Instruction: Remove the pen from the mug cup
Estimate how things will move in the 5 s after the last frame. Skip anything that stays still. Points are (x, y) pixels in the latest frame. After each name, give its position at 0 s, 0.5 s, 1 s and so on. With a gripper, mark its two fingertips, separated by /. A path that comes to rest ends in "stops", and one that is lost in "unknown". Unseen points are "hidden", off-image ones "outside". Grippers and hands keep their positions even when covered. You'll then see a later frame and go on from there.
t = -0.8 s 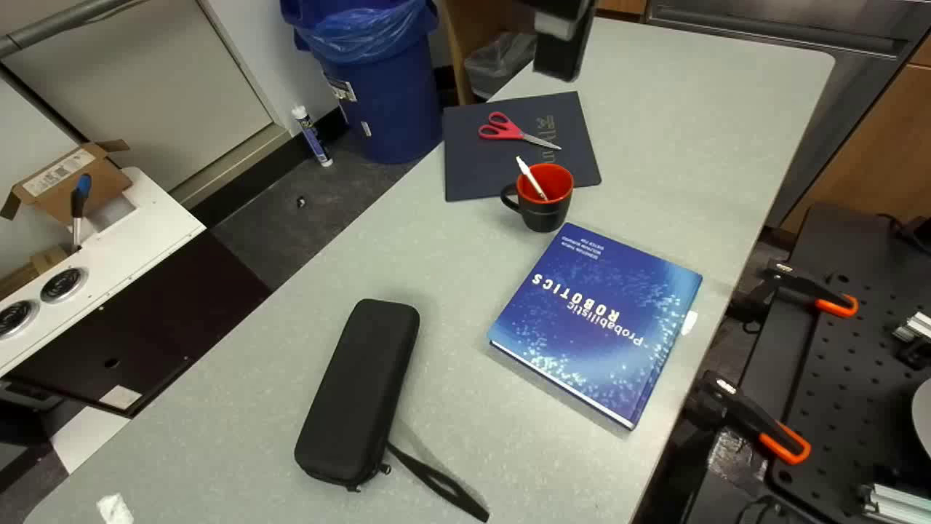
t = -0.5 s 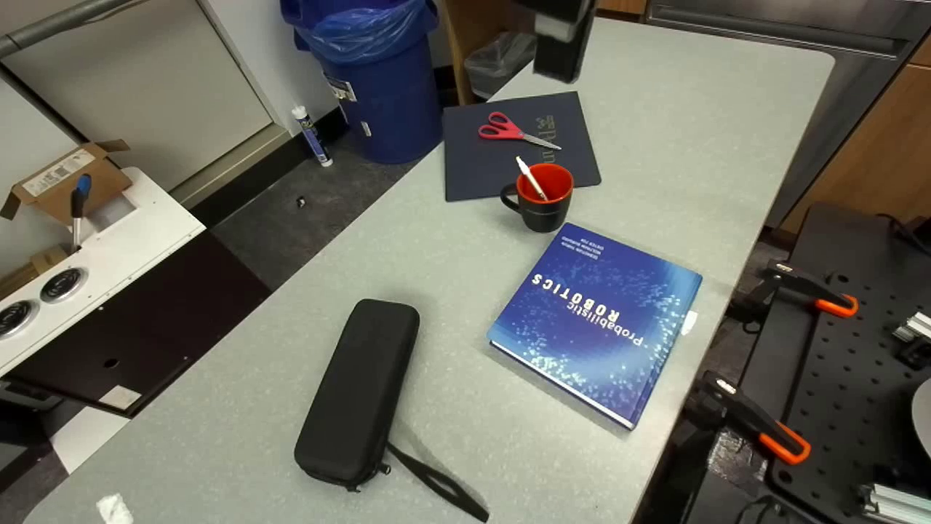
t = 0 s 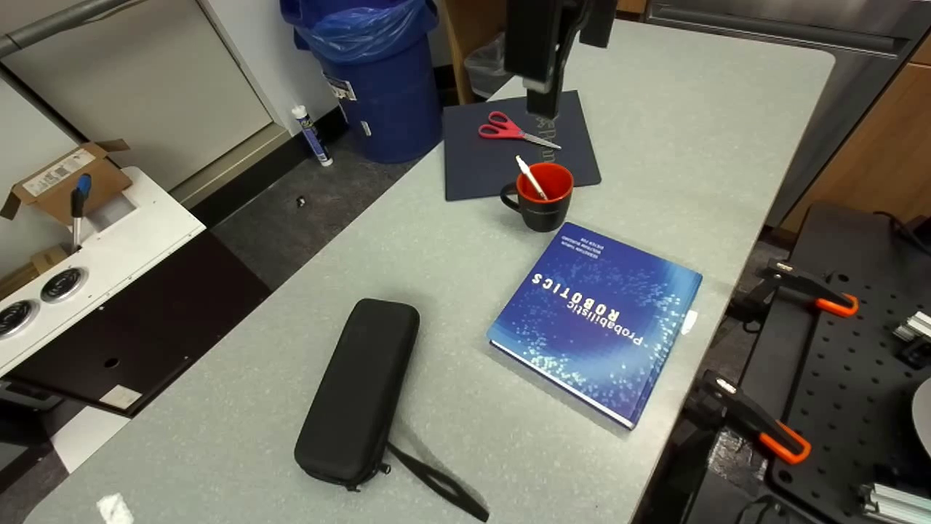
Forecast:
white pen: (535, 183) (535, 183) (535, 183) (535, 183) (535, 183) (535, 183) (535, 183) (535, 183) (535, 183) (527, 154) (517, 141)
gripper: (594, 39)/(545, 105) (576, 102)/(533, 149) (577, 107)/(535, 155) (572, 126)/(530, 166) (546, 142)/(503, 173) (536, 144)/(493, 172) (542, 141)/(498, 170) (542, 152)/(512, 172) (529, 162)/(524, 165) (527, 128)/(522, 132) (497, 99)/(492, 103)

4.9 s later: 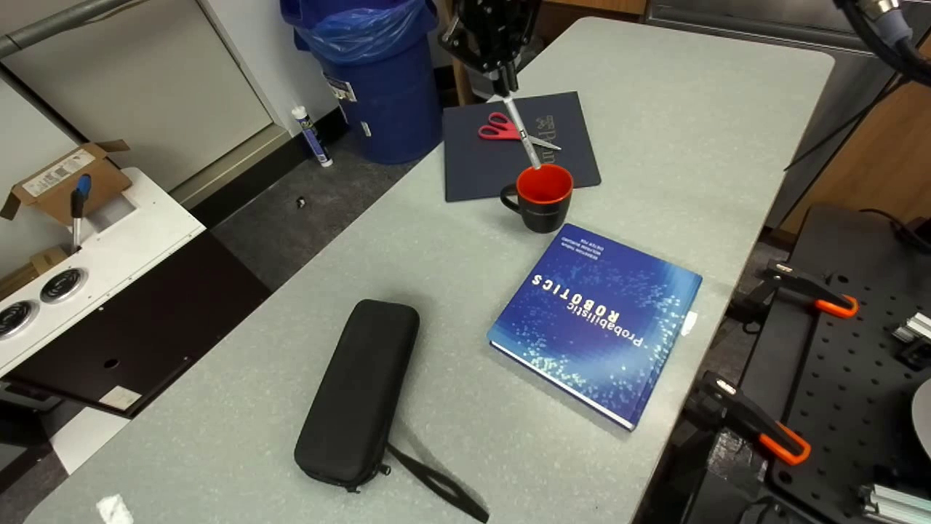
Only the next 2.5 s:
white pen: (521, 130) (505, 171) (490, 213) (476, 252) stops
gripper: (511, 87)/(506, 90) (479, 182)/(475, 187) (470, 221)/(467, 225) (461, 210)/(450, 221) (465, 189)/(433, 219) (466, 182)/(429, 217)

